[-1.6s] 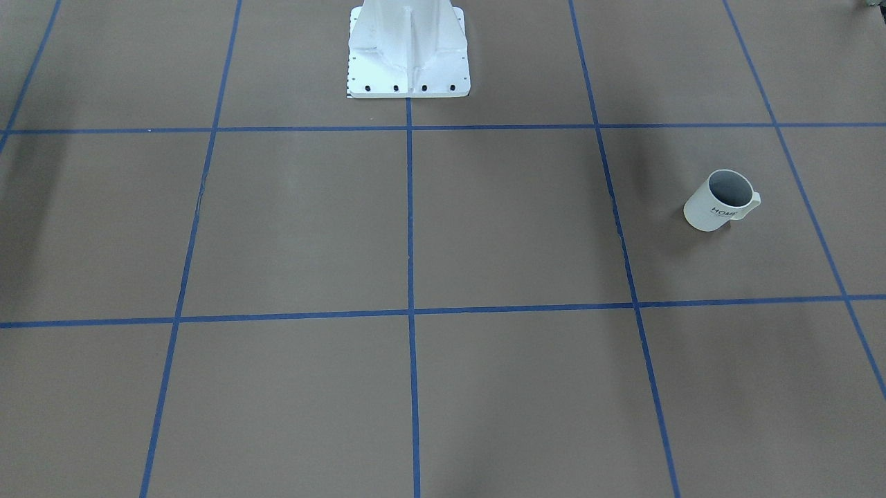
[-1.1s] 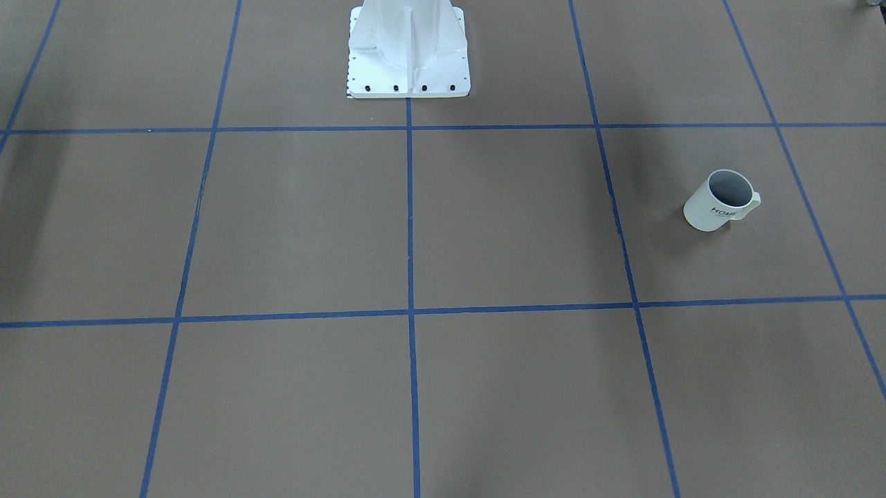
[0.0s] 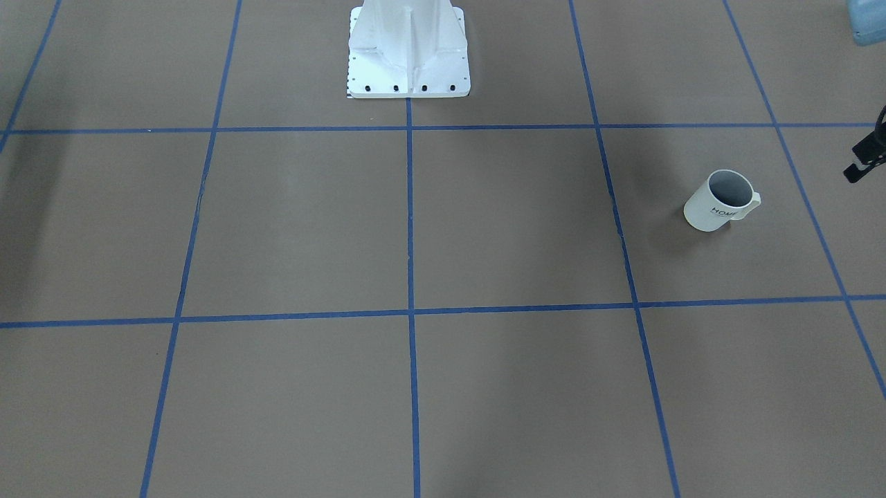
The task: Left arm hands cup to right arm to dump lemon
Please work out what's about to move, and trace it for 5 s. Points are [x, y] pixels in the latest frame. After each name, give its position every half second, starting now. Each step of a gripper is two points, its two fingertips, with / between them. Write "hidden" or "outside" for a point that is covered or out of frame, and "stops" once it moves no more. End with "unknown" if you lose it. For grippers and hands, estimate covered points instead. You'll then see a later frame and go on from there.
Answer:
white mug: [720, 201] [720, 201] [720, 201] [720, 201] [720, 201] [717, 196] [715, 190] [708, 205] [701, 222] [659, 241] [607, 262]
robot's left gripper: outside/[847, 179] [816, 169]/[778, 181] [786, 169]/[750, 182] [778, 175]/[742, 190] [766, 176]/[730, 190] [748, 182]/[731, 189] [734, 176]/[733, 177] [743, 178]/[742, 179] [730, 201]/[729, 202] [690, 230]/[688, 232] [630, 256]/[628, 257]
robot's right gripper: outside outside outside outside outside outside outside outside outside [53, 265]/outside [215, 265]/[151, 305]

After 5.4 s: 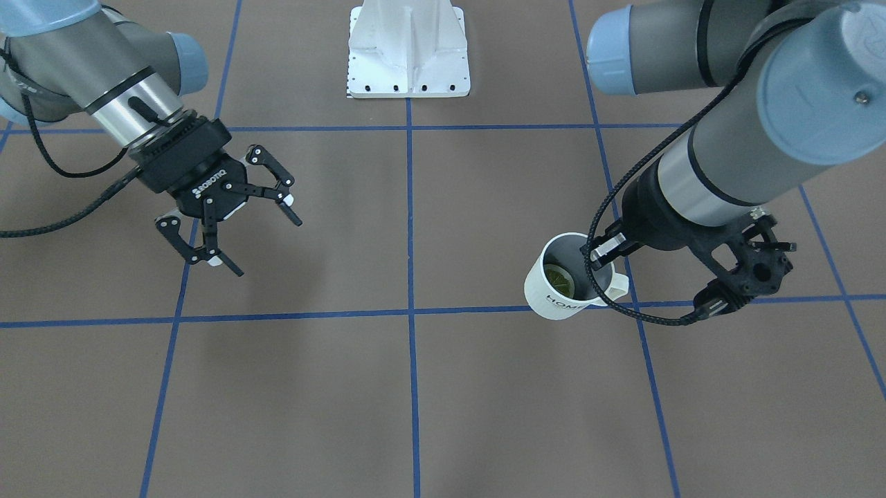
white mug: [569, 277] [520, 259] [473, 242] [442, 223] [414, 204] [400, 192] [391, 183] [389, 181] [387, 179] [383, 180] [377, 184]
yellow-green lemon: [556, 282] [509, 264] [463, 246] [433, 226] [405, 207] [390, 195] [382, 186] [381, 184] [380, 183] [377, 184] [371, 188]
robot's left gripper: [599, 257]/[596, 258] [546, 254]/[544, 255] [505, 229]/[503, 230] [475, 214]/[473, 215] [444, 193]/[442, 194] [429, 182]/[426, 182] [419, 169]/[417, 170] [418, 167]/[416, 168] [415, 164]/[413, 165] [419, 164]/[399, 167] [447, 162]/[388, 174]
robot's right gripper: [296, 226]/[243, 272] [384, 179]/[341, 223] [403, 167]/[361, 209] [407, 164]/[366, 206] [407, 166]/[366, 208] [406, 167]/[365, 209] stops

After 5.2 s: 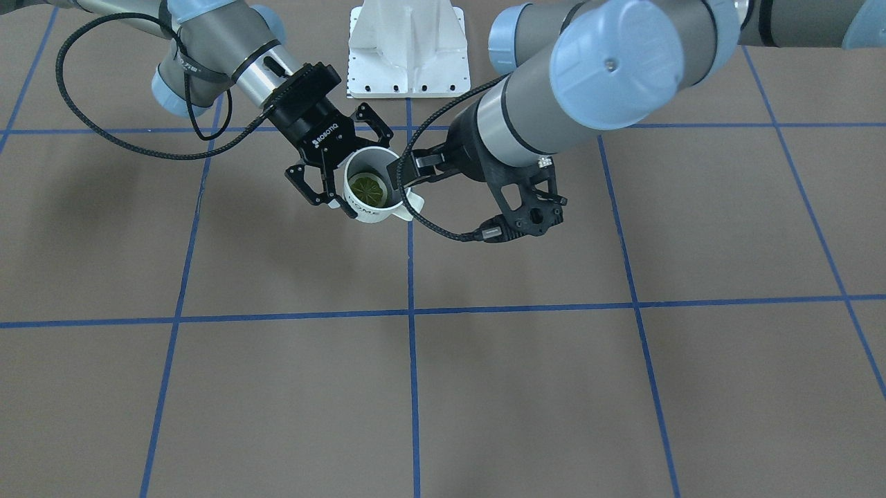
white mug: [374, 185] [272, 231] hidden hidden hidden hidden hidden hidden hidden hidden hidden
yellow-green lemon: [368, 190] [272, 237] hidden hidden hidden hidden hidden hidden hidden hidden hidden
robot's left gripper: [461, 168]/[401, 182] [483, 181]/[423, 198] [487, 185]/[428, 202] [496, 190]/[437, 208] [515, 206]/[456, 226] [518, 207]/[458, 227] [523, 208]/[464, 228] [529, 210]/[469, 230] [531, 213]/[470, 232] [531, 215]/[470, 235] [534, 221]/[473, 239]
robot's right gripper: [396, 179]/[357, 216] [313, 227]/[262, 260] [100, 263]/[29, 281] outside outside outside outside outside outside outside outside

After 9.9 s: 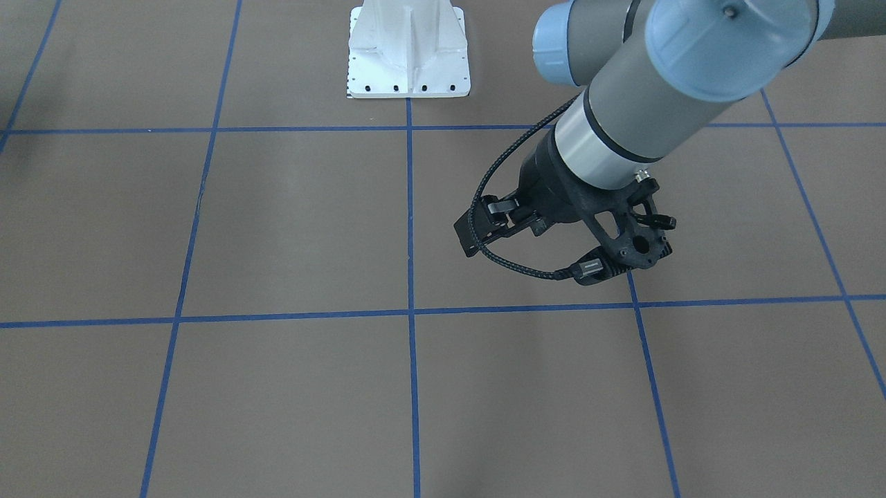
white mug: hidden hidden hidden hidden hidden hidden hidden hidden hidden [287, 287] [340, 255]
robot's left gripper: [531, 231]/[469, 249] [529, 231]/[467, 248] [525, 233]/[464, 250] [527, 234]/[466, 251] [536, 238]/[475, 254] [542, 244]/[481, 260] [543, 246]/[483, 262] [547, 254]/[487, 269] [536, 259]/[475, 273] [518, 262]/[458, 273] [484, 244]/[424, 249]
robot's right gripper: outside outside outside outside outside outside outside [88, 339]/[13, 366] [233, 320]/[171, 347] [324, 275]/[272, 305] [362, 248]/[315, 277]

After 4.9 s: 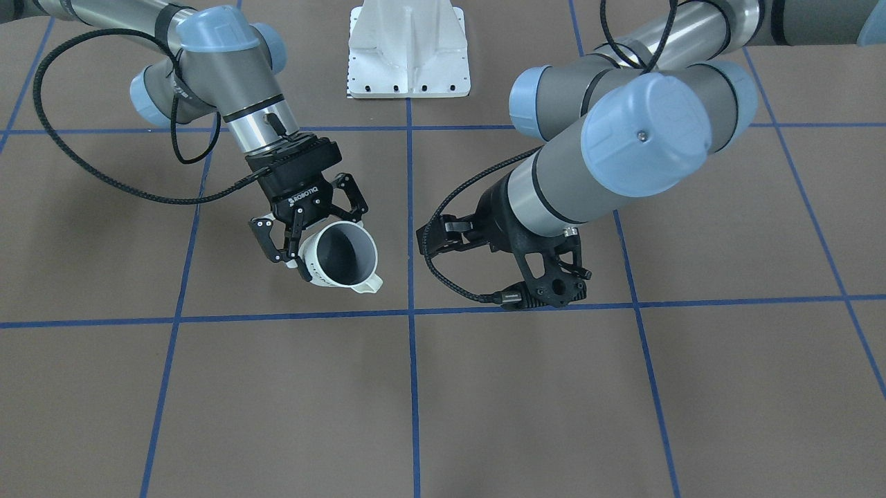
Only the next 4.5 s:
white mug: [339, 256] [348, 249] [356, 243] [356, 243] [356, 243] [356, 243] [357, 243] [358, 243] [363, 250] [368, 256]
robot's left gripper: [489, 246]/[429, 252] [452, 228]/[394, 231] [439, 232]/[386, 234] [421, 248]/[375, 250] [407, 247]/[378, 248] [400, 243]/[376, 243] [397, 242]/[377, 242] [388, 242]/[386, 242] [390, 244]/[388, 244] [399, 252]/[397, 252]
robot's right gripper: [359, 250]/[311, 279] [375, 241]/[330, 268] [376, 240]/[331, 267] [377, 240]/[331, 267] [378, 239]/[332, 266] stops

